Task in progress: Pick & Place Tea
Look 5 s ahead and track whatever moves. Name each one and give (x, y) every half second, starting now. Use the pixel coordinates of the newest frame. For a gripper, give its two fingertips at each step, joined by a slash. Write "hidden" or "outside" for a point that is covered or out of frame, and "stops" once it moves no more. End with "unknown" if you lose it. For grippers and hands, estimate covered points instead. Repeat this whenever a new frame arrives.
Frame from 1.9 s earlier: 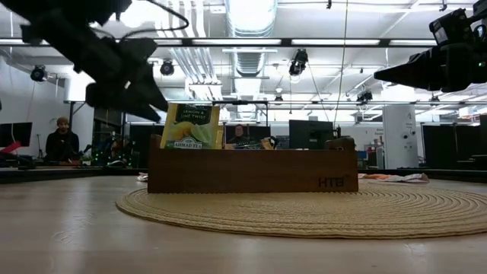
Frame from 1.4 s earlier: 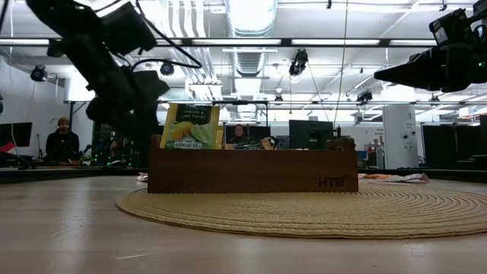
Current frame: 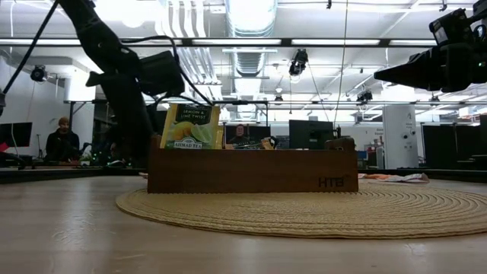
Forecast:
red tea packet: hidden hidden (203, 94) (216, 71) (250, 74) (263, 95) (257, 125) (255, 140) (256, 145) (260, 148) (260, 151)
robot's left gripper: (159, 174)/(160, 175) (169, 149)/(169, 149) (195, 94)/(195, 94) (200, 73)/(200, 73) (237, 74)/(237, 74) (263, 99)/(264, 99) (241, 131)/(241, 131) (245, 136)/(245, 136) (243, 142)/(249, 145) (248, 139)/(263, 143) (265, 111)/(282, 112)

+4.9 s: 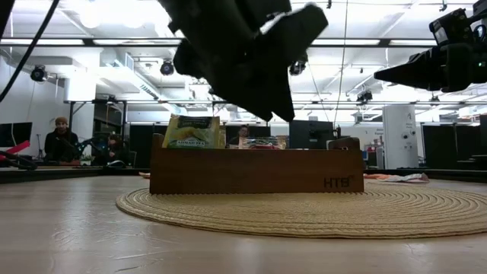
red tea packet: (260, 151) (260, 151) (260, 152) hidden (275, 151) (275, 151) hidden hidden hidden hidden hidden
wooden tea box: (256, 169) (256, 169) (256, 169) (283, 169) (275, 170) stops
round woven placemat: (308, 209) (308, 209) (308, 209) (338, 211) (326, 218) stops
yellow lemon tea packet: (191, 139) (191, 139) (191, 139) (211, 142) (204, 137) stops
robot's left gripper: (265, 112)/(284, 112) (268, 118)/(268, 118) (261, 138)/(261, 138) (276, 175)/(276, 175) (272, 114)/(272, 114) (273, 124)/(273, 124) (274, 166)/(274, 166) (272, 108)/(272, 108) (216, 78)/(216, 78) (166, 88)/(166, 88) (175, 102)/(176, 101)

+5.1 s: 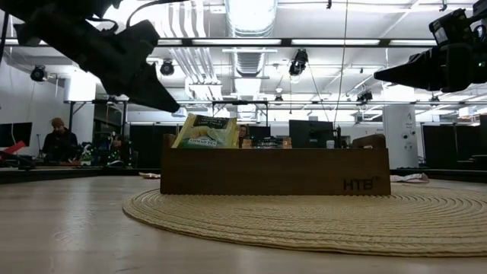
orange tea packet: hidden hidden hidden hidden hidden (221, 79) (245, 80) (275, 89) (270, 117) (269, 126) (274, 137)
robot's left gripper: (174, 103)/(177, 101) (167, 126)/(178, 123) (174, 168)/(185, 165) (182, 187)/(190, 189) (182, 162)/(183, 163) (200, 108)/(201, 108) (234, 62)/(235, 62) (273, 95)/(274, 95) (268, 116)/(269, 117) (262, 127)/(264, 128) (261, 126)/(268, 130)

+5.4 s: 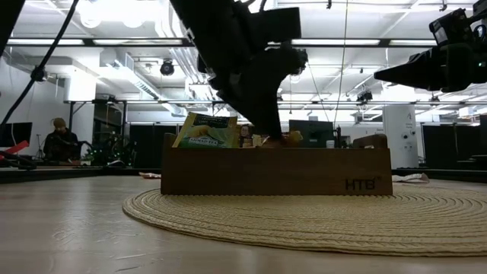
orange tea packet: (280, 145) (279, 150) (279, 151) (279, 146) (259, 150) (262, 151) (267, 154) (259, 151) stops
wooden tea box: (277, 170) (277, 170) (277, 170) (282, 170) (265, 170) stops
round woven placemat: (328, 218) (328, 218) (328, 218) (333, 216) (314, 220) stops
yellow lemon tea packet: (204, 138) (204, 138) (204, 138) (212, 139) (193, 136) stops
robot's left gripper: (261, 123)/(272, 128) (271, 113)/(278, 115) (282, 115)/(282, 116) (280, 164)/(280, 164) (273, 135)/(273, 135) (270, 128)/(270, 128) (272, 160)/(272, 160) (270, 128)/(270, 128) (222, 75)/(222, 75) (155, 88)/(155, 88) (138, 103)/(138, 103)

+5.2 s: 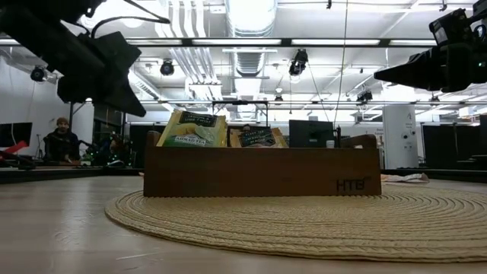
robot's left gripper: (143, 107)/(143, 107) (156, 115)/(156, 115) (180, 130)/(180, 130) (204, 140)/(206, 140) (209, 133)/(219, 133) (208, 158)/(220, 158) (214, 174)/(226, 177) (213, 173)/(216, 174) (217, 165)/(217, 165) (233, 132)/(233, 132) (248, 93)/(249, 94)

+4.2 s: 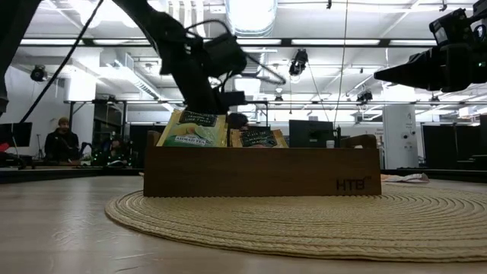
orange tea packet: hidden (237, 108) (243, 88) (254, 76) (261, 99) (261, 132) (260, 140) (257, 142) (257, 142) (263, 138) (269, 143)
robot's left gripper: (225, 151)/(225, 152) (238, 120)/(238, 120) (253, 75)/(254, 75) (259, 64)/(260, 64) (267, 89)/(267, 89) (268, 123)/(269, 123) (265, 123)/(271, 127) (280, 103)/(290, 104) (274, 110)/(274, 110) (269, 150)/(269, 150) (286, 128)/(286, 128)

